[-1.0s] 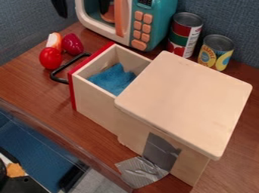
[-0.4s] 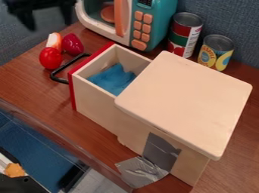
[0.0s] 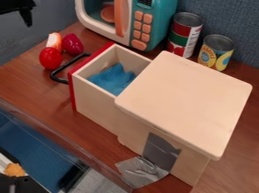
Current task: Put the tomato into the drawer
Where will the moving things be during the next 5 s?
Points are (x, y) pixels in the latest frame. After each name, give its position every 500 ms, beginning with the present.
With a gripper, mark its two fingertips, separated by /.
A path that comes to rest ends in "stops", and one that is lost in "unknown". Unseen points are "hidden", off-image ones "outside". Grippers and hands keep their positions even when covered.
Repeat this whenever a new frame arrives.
red tomato: (51, 58) (51, 58) (51, 58) (51, 57) (51, 57) (45, 47) (63, 47) (86, 49) (104, 54) (112, 63) (121, 72)
black robot gripper: (0, 34)/(29, 26) (8, 41)/(37, 32) (35, 54)/(65, 47) (36, 58)/(65, 52) (37, 63)/(64, 58) (32, 54)/(60, 48) (48, 54)/(79, 48) (69, 56)/(104, 52) (82, 54)/(119, 51) (81, 46)/(119, 45) (81, 37)/(119, 38)

